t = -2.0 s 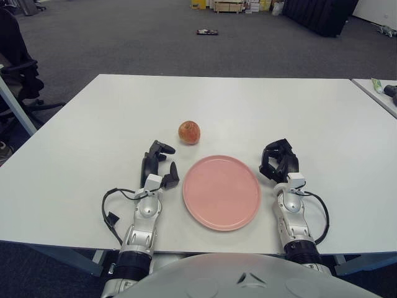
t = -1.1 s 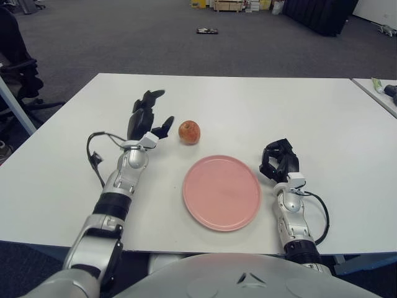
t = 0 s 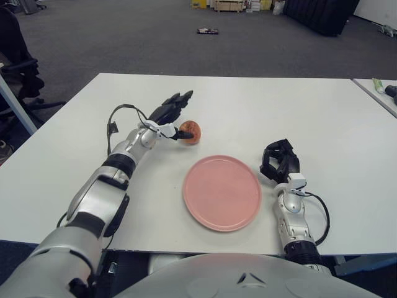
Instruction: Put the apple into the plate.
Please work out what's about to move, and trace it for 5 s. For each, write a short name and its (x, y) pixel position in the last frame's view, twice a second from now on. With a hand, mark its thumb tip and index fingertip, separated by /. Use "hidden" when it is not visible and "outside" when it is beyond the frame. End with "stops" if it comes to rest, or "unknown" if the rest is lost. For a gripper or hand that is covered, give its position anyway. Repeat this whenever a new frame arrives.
red apple: (189, 132) (190, 131) (190, 130) (189, 130) (193, 130) (207, 133) (209, 133) (208, 132) stops
left robot hand: (193, 136)/(192, 91) (185, 154)/(193, 111) (184, 152)/(192, 110) (183, 150)/(190, 110) (185, 149)/(191, 112) (196, 150)/(203, 116) (198, 147)/(206, 111) (201, 144)/(210, 108) (204, 142)/(213, 106) (204, 137)/(216, 102) (206, 135)/(220, 100)

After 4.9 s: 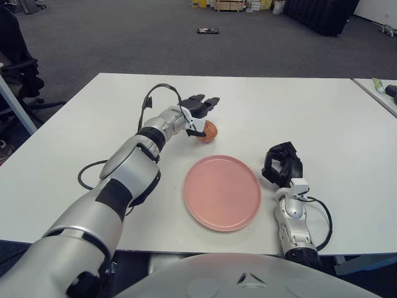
left robot hand: (205, 135)/(219, 99) (208, 138)/(223, 103) (208, 142)/(223, 107) (207, 146)/(221, 114) (208, 146)/(220, 117) (206, 144)/(218, 120) (204, 143)/(216, 124) (200, 143)/(215, 128) stops
right robot hand: (267, 161)/(269, 156) (267, 161)/(269, 156) (268, 161)/(270, 157) (270, 163)/(272, 159) (273, 165)/(274, 161) (274, 167)/(276, 162) stops

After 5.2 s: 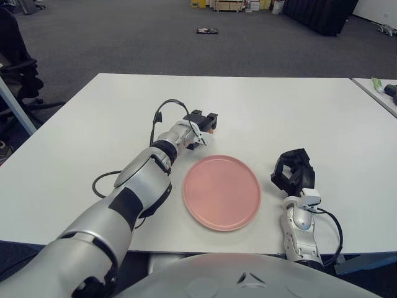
red apple: (203, 130) (201, 125) (203, 118) (211, 110) (221, 114) (221, 145) (215, 166) (215, 170) (218, 172) (221, 175) (221, 180)
left robot hand: (198, 143)/(213, 129) (198, 139)/(213, 124) (200, 130)/(216, 115) (206, 122)/(225, 108) (214, 127)/(237, 115) (211, 155)/(236, 152) (205, 173)/(227, 177) (207, 177)/(229, 180) (211, 182)/(237, 179) (215, 186)/(246, 178) (209, 177)/(237, 161)

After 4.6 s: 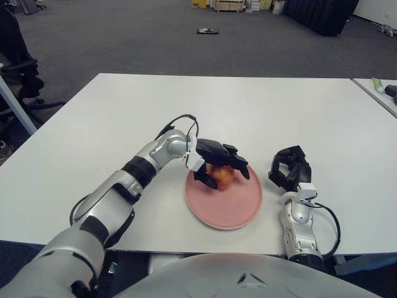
red apple: (221, 176) (220, 181) (219, 186) (218, 192) stops
left robot hand: (216, 188)/(248, 178) (207, 173)/(233, 155) (197, 159)/(218, 132) (188, 145)/(202, 109) (175, 138)/(173, 117) (164, 143)/(158, 128) (162, 153)/(164, 138) (167, 148)/(168, 144) (169, 152)/(169, 147) stops

